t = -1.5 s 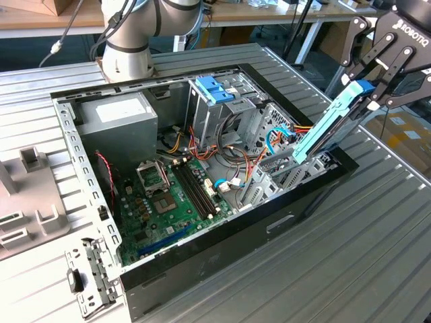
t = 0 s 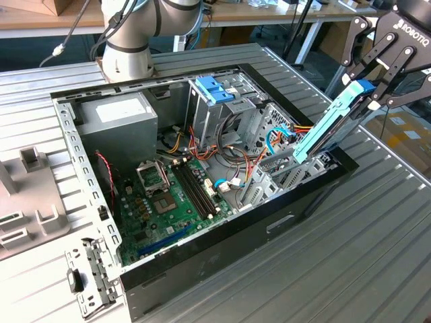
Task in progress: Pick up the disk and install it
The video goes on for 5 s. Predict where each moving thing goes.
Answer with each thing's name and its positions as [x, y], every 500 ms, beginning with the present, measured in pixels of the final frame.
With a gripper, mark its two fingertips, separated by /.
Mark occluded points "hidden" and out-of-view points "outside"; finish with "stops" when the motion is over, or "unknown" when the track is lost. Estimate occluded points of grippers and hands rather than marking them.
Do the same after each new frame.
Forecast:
hard disk in blue caddy: [341, 118] [340, 118] [338, 119] [336, 119] [334, 120] [332, 121] [331, 123] [328, 124] [325, 124] [322, 123] [319, 122]
gripper: [342, 99]/[356, 113] [341, 100]/[355, 113] [339, 100]/[353, 114] [336, 102]/[350, 115] [334, 103]/[347, 116] [332, 104]/[346, 118] [331, 106]/[344, 120] [328, 107]/[341, 121] [323, 108]/[337, 122] [319, 106]/[332, 120] [315, 104]/[328, 118]

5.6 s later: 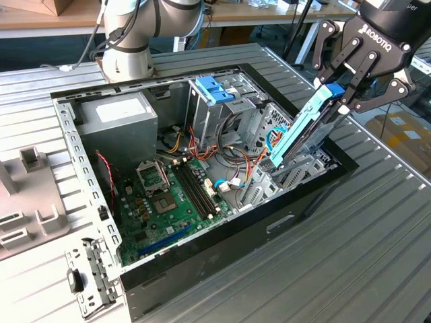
hard disk in blue caddy: [316, 121] [315, 122] [313, 122] [312, 124] [309, 125] [307, 126] [305, 128] [304, 130] [303, 132] [301, 134] [300, 136]
gripper: [315, 104]/[328, 118] [315, 104]/[327, 118] [313, 105]/[326, 119] [312, 107]/[324, 121] [309, 109]/[321, 123] [306, 110]/[318, 123] [305, 111]/[317, 125] [303, 116]/[315, 129] [300, 120]/[312, 133] [299, 123]/[310, 136] [298, 124]/[309, 137]

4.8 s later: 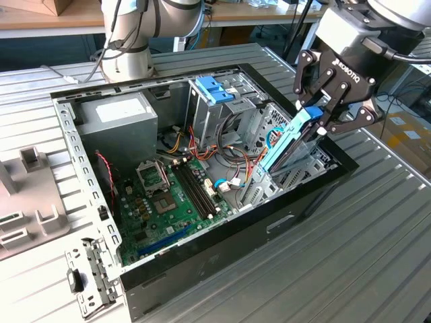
hard disk in blue caddy: [300, 136] [300, 137] [300, 138] [299, 139] [299, 141] [298, 143] [297, 145] [296, 145] [277, 171] [273, 176] [273, 176]
gripper: [299, 123]/[310, 136] [298, 125]/[309, 138] [297, 127]/[308, 140] [296, 128]/[307, 141] [295, 130]/[306, 142] [294, 131]/[305, 143] [294, 127]/[308, 144] [296, 123]/[311, 139] [297, 120]/[311, 137] [298, 123]/[308, 135] [301, 130]/[302, 131]

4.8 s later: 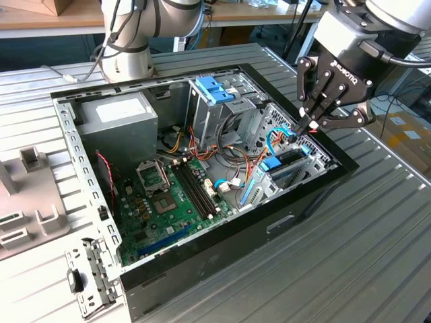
gripper: [300, 128]/[303, 132] [300, 131]/[301, 132] [300, 135]/[300, 135] [299, 139]/[299, 139] [300, 144]/[300, 144] [300, 148]/[300, 149] [302, 148]/[303, 148] [307, 146]/[307, 146] [311, 145]/[311, 145] [316, 142]/[316, 143] [319, 141]/[319, 141]

